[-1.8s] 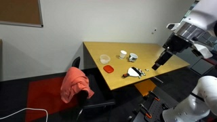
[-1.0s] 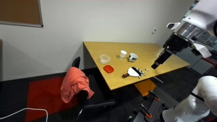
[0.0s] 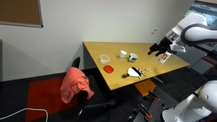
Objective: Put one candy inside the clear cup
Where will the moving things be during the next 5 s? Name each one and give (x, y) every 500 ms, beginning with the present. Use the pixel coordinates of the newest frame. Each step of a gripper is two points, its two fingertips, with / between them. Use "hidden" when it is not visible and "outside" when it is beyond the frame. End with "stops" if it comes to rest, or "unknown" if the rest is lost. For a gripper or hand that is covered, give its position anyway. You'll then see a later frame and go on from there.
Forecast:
gripper: (156, 55)/(149, 54) (157, 60)/(150, 58) (157, 58)/(150, 56) (157, 58)/(150, 56) (156, 60)/(149, 59) (156, 59)/(149, 58) (153, 62)/(146, 59) (153, 65)/(147, 63) (153, 66)/(147, 65) (153, 67)/(147, 66) (152, 69)/(145, 67)

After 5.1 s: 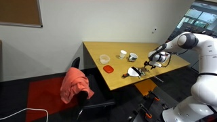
small green and white wrapped candy: (147, 70) (147, 70) (147, 70) (146, 70) (145, 69) (144, 68) (142, 66) (137, 61) (132, 57) (129, 54) (120, 51)
gripper: (151, 69)/(145, 67) (150, 70)/(144, 68) (149, 70)/(144, 68) (147, 70)/(145, 69) (146, 69)/(145, 69) (145, 69)/(145, 69) (143, 63)/(143, 63) (133, 56)/(133, 56) (133, 56)/(133, 56) (129, 53)/(129, 53) (120, 48)/(120, 48)

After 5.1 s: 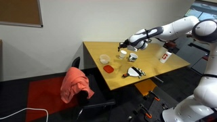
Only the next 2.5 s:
small green and white wrapped candy: (119, 51) (113, 53) (112, 54) (109, 54) (107, 57) (105, 60)
gripper: (118, 48)/(118, 48) (112, 51)/(112, 51) (112, 51)/(112, 51) (109, 52)/(108, 52) (108, 54)/(107, 54) (107, 56)/(105, 56)

